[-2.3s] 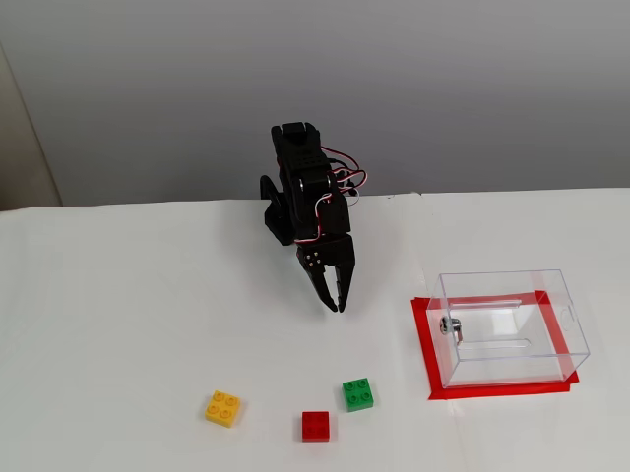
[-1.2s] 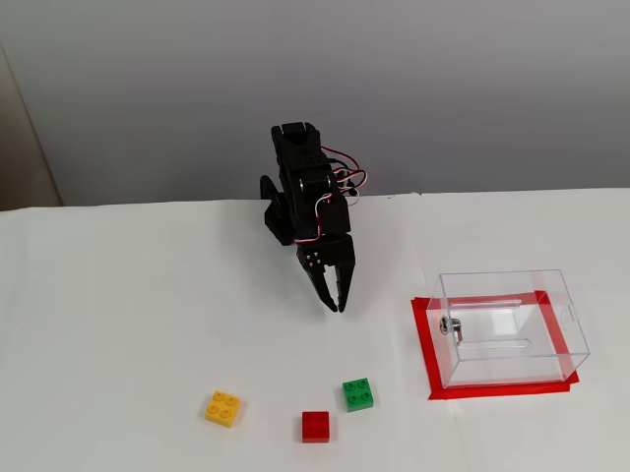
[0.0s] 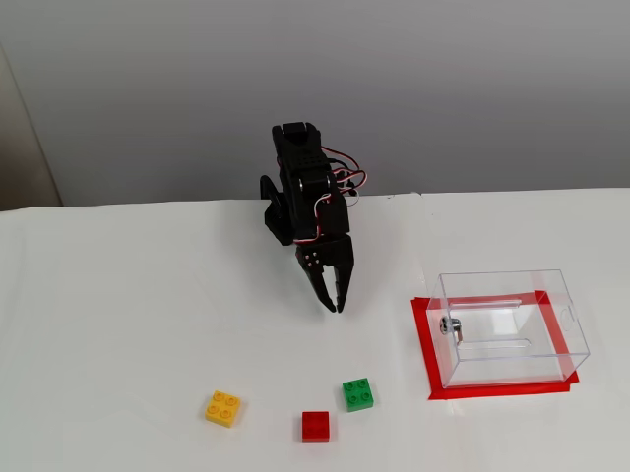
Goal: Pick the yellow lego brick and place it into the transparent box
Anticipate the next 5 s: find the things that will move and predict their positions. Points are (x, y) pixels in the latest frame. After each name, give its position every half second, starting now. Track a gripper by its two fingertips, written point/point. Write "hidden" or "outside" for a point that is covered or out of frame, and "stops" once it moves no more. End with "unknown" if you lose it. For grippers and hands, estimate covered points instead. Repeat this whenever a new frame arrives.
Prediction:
black gripper: (334, 312)/(340, 312) (327, 301)/(334, 302) (276, 312)/(282, 314) (229, 326)/(245, 334) (192, 334)/(227, 353) (166, 330)/(228, 369) (165, 344)/(240, 387) (172, 359)/(248, 398) (169, 363)/(243, 403) (170, 377)/(245, 415) (177, 388)/(246, 422)

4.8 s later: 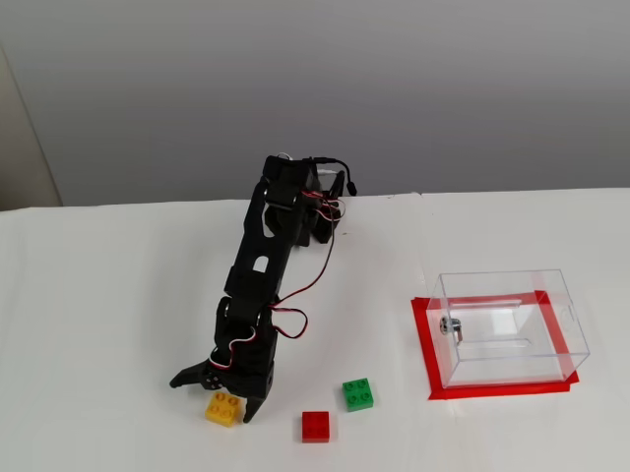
yellow lego brick: (222, 408) (226, 410) (229, 411) (232, 413) (312, 376) (391, 339) (465, 301) (505, 286) (518, 294) (521, 289) (524, 315)
black gripper: (171, 384)/(246, 422) (186, 394)/(246, 422) (201, 403)/(246, 422) (216, 413)/(246, 422) (296, 382)/(325, 379) (376, 350)/(404, 336) (452, 318)/(477, 294) (495, 304)/(513, 277) (509, 312)/(525, 285) (512, 306)/(527, 280) (504, 312)/(526, 281)

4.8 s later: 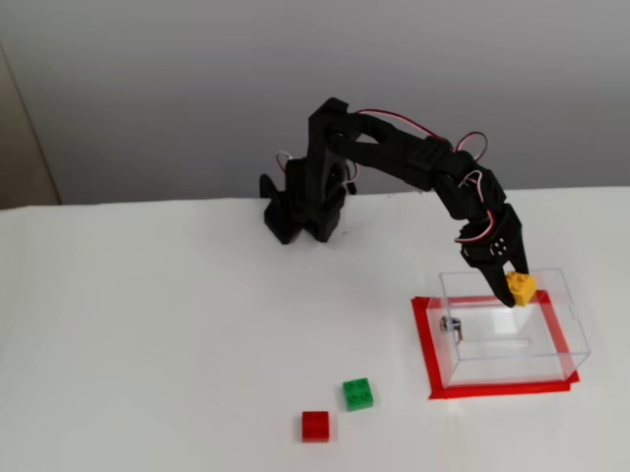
yellow lego brick: (521, 288) (528, 356) stops
black gripper: (512, 306)/(527, 279) (493, 322)/(526, 284) (495, 313)/(523, 282) (480, 286)/(487, 283) (379, 308)/(386, 308) (337, 300)/(344, 301) (322, 302)/(329, 303) (325, 309)/(332, 310) stops

